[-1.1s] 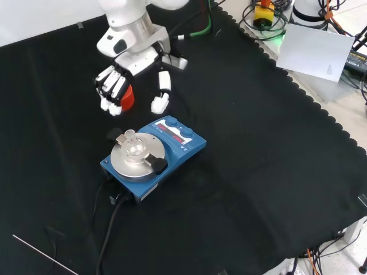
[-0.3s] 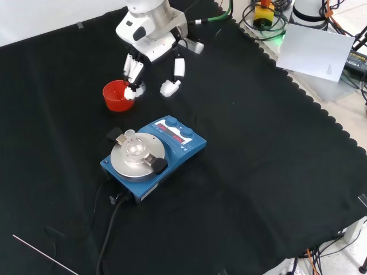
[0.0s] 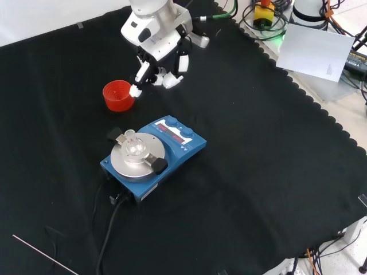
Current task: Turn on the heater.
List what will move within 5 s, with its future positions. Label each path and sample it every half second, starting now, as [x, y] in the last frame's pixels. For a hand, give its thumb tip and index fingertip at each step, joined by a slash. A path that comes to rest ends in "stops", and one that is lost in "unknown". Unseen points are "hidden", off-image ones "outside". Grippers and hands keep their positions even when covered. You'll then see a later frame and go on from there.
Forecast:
white robot hand: [166, 85]/[134, 95] [177, 83]/[149, 94] [188, 84]/[168, 99] [193, 87]/[172, 106] [196, 95]/[173, 115] [200, 101]/[179, 124] [202, 105]/[182, 128] [202, 105]/[182, 129] stops

